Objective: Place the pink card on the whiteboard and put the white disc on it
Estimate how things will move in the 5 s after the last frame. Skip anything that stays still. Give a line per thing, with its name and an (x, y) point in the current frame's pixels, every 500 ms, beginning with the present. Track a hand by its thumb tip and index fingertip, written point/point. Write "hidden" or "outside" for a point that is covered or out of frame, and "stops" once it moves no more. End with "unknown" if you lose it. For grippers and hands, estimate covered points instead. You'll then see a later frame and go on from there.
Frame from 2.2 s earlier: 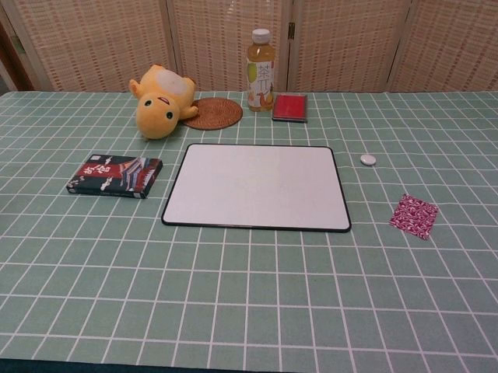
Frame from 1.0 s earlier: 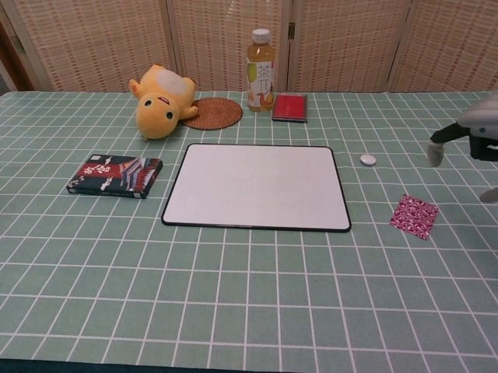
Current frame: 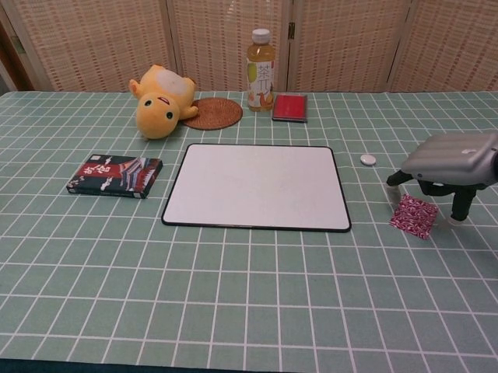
pink patterned card: (414, 216) (414, 216) (414, 216) (413, 215) (413, 215) (411, 212) (409, 198) (392, 166) (327, 158) (283, 171) (277, 183)
right robot hand: (437, 221)/(395, 203) (436, 225)/(395, 205) (433, 225)/(395, 204) (433, 226)/(394, 205) (432, 226)/(394, 205) (431, 222)/(393, 203) (431, 207)/(392, 190) (412, 175)/(377, 153) (345, 166)/(314, 147) (299, 177)/(264, 155) (318, 168)/(274, 137)

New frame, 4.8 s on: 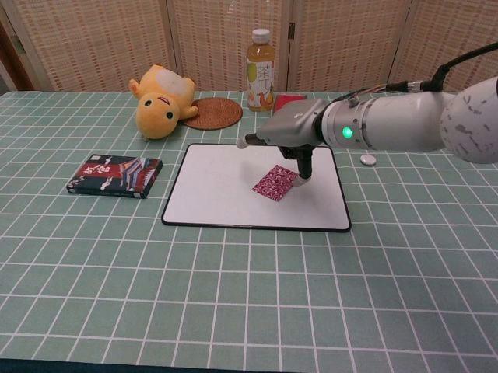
small white disc: (368, 159) (368, 159) (368, 159) (368, 159) (368, 159) (368, 159) (368, 160) (367, 161) (351, 159) (319, 160) (292, 169)
right robot hand: (294, 183)/(240, 145) (354, 145)/(325, 124) (375, 158)/(355, 139) (374, 163)/(359, 148) (376, 165)/(363, 152) (376, 166)/(363, 153) (374, 166)/(363, 154) (373, 166)/(362, 155) (357, 165)/(347, 153) (326, 167)/(315, 155) (300, 175)/(288, 163)

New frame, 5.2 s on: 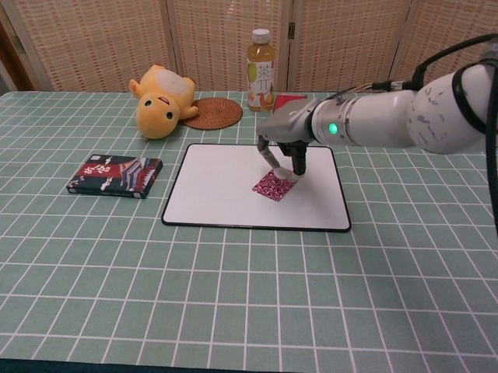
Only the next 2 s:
right robot hand: (289, 179)/(277, 166) (297, 168)/(272, 152) (363, 120)/(340, 99) (496, 82)/(479, 59) outside

